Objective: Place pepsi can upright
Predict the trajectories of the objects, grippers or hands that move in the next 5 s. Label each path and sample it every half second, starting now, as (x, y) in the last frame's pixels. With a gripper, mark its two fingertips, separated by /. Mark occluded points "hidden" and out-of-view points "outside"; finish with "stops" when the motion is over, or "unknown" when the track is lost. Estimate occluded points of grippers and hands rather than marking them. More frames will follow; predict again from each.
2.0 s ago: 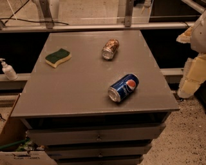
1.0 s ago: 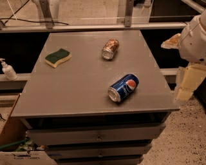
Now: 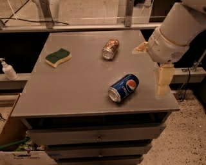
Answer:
blue Pepsi can: (124, 88) (124, 88) (124, 88) (124, 88) (124, 88) (124, 88) (124, 88) (124, 88) (124, 88) (120, 86) (118, 82)
robot gripper: (132, 52)/(159, 98) (126, 57)/(155, 99) (122, 60)/(154, 101) (117, 62)/(151, 102) (106, 68)/(142, 103) (105, 68)/(141, 100) (108, 68)/(145, 97) (111, 70)/(146, 97) (115, 74)/(142, 96) (117, 75)/(133, 90) (116, 72)/(132, 87)

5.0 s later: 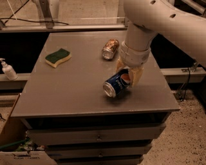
blue Pepsi can: (118, 82) (116, 79) (117, 80) (115, 79) (115, 78) (114, 78) (115, 78) (115, 77) (114, 71) (114, 67) (114, 63)
robot gripper: (116, 72)/(132, 87) (114, 68)/(129, 84) (114, 69)/(130, 84) (109, 69)/(128, 82) (106, 66)/(128, 77) (102, 68)/(125, 75) (103, 69)/(126, 75) (104, 67)/(126, 74) (103, 59)/(124, 66) (103, 55)/(122, 62) (103, 52)/(119, 57)

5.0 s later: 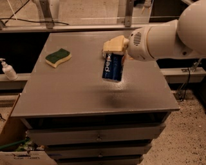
blue Pepsi can: (114, 63) (110, 58) (105, 52) (104, 51) (103, 51) (99, 53) (97, 59) (96, 59) (98, 61) (100, 65) (101, 71)
robot gripper: (103, 52)/(119, 57) (100, 45)/(113, 51) (94, 39)/(105, 43) (93, 39)/(102, 41) (91, 39)/(100, 39) (87, 45)/(95, 40) (86, 53)/(93, 45) (85, 54)/(92, 46) (86, 56)/(93, 47) (89, 61)/(95, 52) (91, 67)/(97, 57)

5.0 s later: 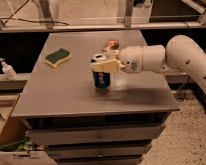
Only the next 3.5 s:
blue Pepsi can: (101, 71) (103, 75) (105, 78) (104, 80) (104, 81) (104, 83) stops
robot gripper: (91, 67)/(97, 57) (93, 71)/(99, 61) (96, 74)/(101, 64) (96, 76)/(101, 65) (98, 79)/(101, 64) (100, 84)/(102, 62) (106, 80)/(103, 54) (108, 82)/(103, 52)

